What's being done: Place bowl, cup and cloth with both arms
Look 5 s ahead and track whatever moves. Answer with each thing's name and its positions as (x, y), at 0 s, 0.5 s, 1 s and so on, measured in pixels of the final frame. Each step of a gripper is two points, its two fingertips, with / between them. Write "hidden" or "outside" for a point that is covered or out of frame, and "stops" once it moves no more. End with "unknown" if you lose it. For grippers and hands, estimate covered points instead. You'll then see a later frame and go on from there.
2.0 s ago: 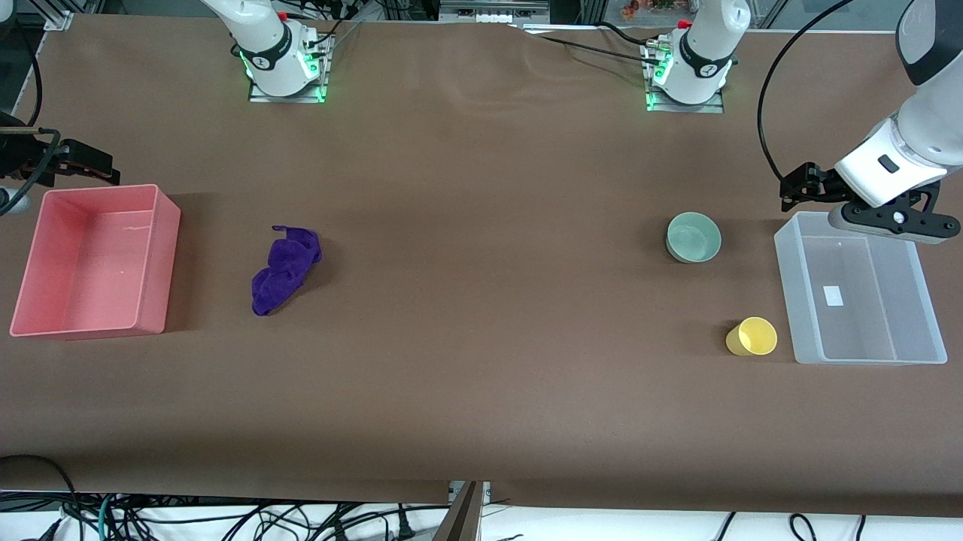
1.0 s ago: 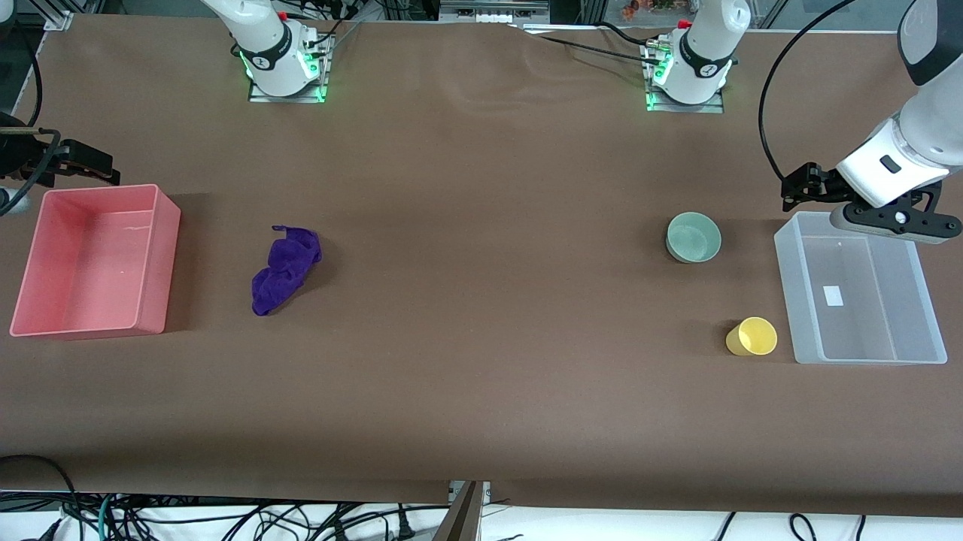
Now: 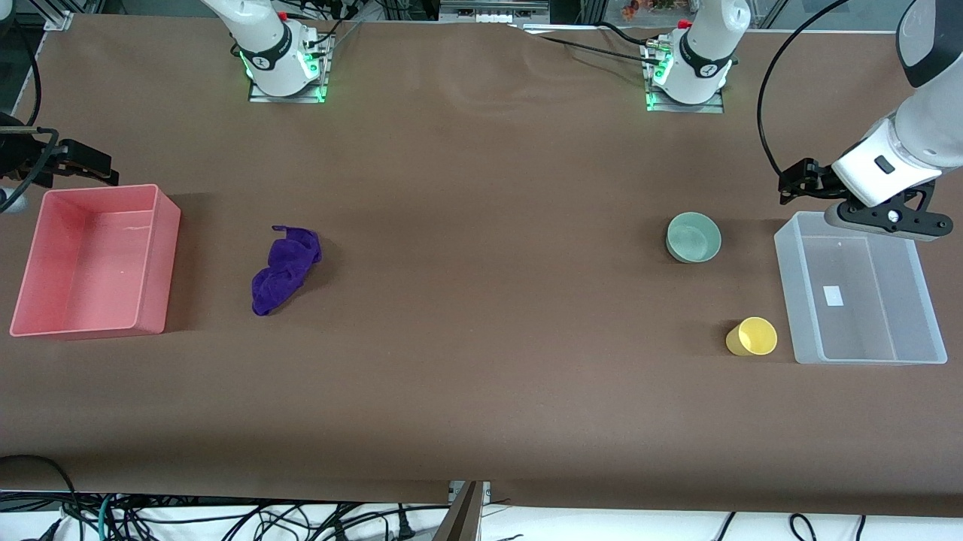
green bowl: (694, 237) (694, 237) (694, 237) (694, 237) (694, 237) (694, 237) (695, 237) (699, 236) (760, 224) (834, 226) (844, 249)
purple cloth: (284, 269) (284, 269) (284, 269) (284, 269) (284, 269) (284, 269) (284, 269) (284, 269) (284, 269) (275, 272) (202, 256)
robot's left gripper: (785, 199)/(844, 208) (784, 199)/(842, 208) (782, 198)/(840, 207) (757, 198)/(809, 208) (713, 226)/(755, 234) (693, 242)/(730, 249) (701, 250)/(713, 253) (716, 249)/(717, 249) (772, 233)/(774, 234) (870, 231)/(872, 232) (867, 266)/(868, 266)
robot's right gripper: (54, 182)/(114, 180) (53, 182)/(113, 180) (60, 188)/(119, 187) (87, 206)/(142, 204) (161, 236)/(207, 235) (219, 244)/(262, 247) (250, 250)/(288, 259) (276, 258)/(310, 269) (286, 258)/(312, 266) (282, 260)/(285, 260) (182, 241)/(185, 241)

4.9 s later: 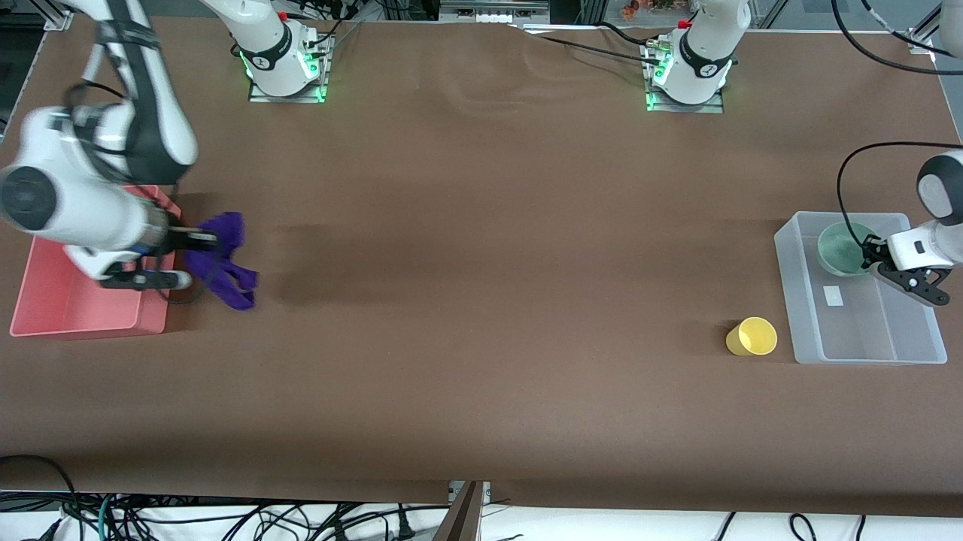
yellow cup: (752, 337) (752, 337) (752, 337) (752, 337) (752, 337) (752, 337) (752, 337) (749, 337) (748, 332) (771, 313) (809, 286)
purple cloth: (220, 260) (108, 235) (82, 231) (96, 238) (111, 245) (118, 248) stops
robot's left gripper: (869, 263)/(871, 263) (856, 269)/(858, 270) (857, 269)/(859, 269) (855, 267)/(869, 275) (856, 254)/(898, 281) (776, 284)/(820, 308) (754, 328)/(797, 348) (751, 333)/(784, 347) (763, 342)/(765, 342) (788, 308)/(790, 309) (866, 253)/(868, 254)
robot's right gripper: (204, 246)/(207, 246) (80, 221)/(84, 221) (59, 217)/(63, 217) (84, 216)/(87, 215) (97, 234)/(99, 233) (113, 246)/(124, 244) (57, 251)/(102, 241) (63, 233)/(117, 222) (85, 204)/(145, 194) (47, 205)/(112, 194) (64, 200)/(126, 194)

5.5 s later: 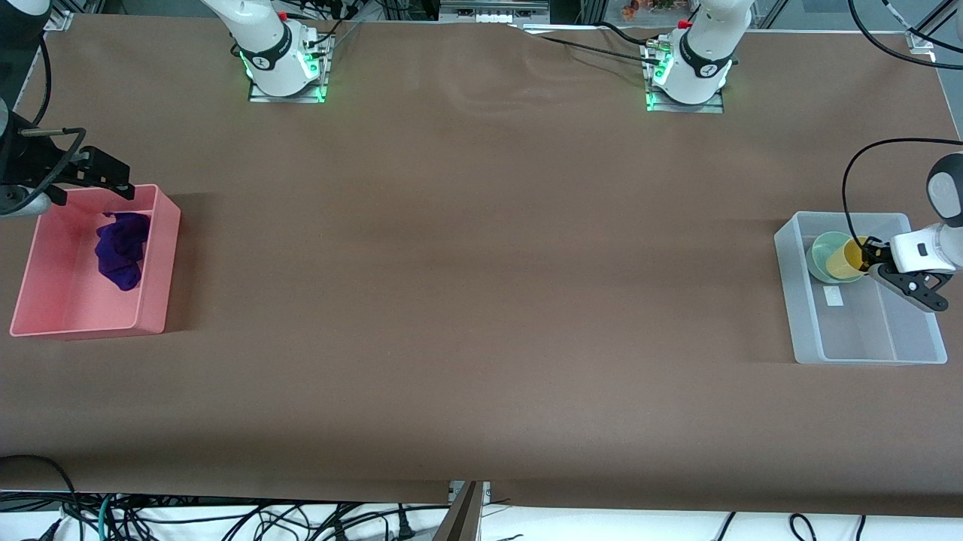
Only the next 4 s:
robot's left gripper: (866, 267)/(868, 268) (858, 268)/(860, 268) (856, 266)/(857, 267) (857, 259)/(880, 275) (842, 225)/(890, 249) (787, 201)/(842, 220) (766, 195)/(822, 211) (776, 204)/(832, 214) (764, 192)/(820, 202)

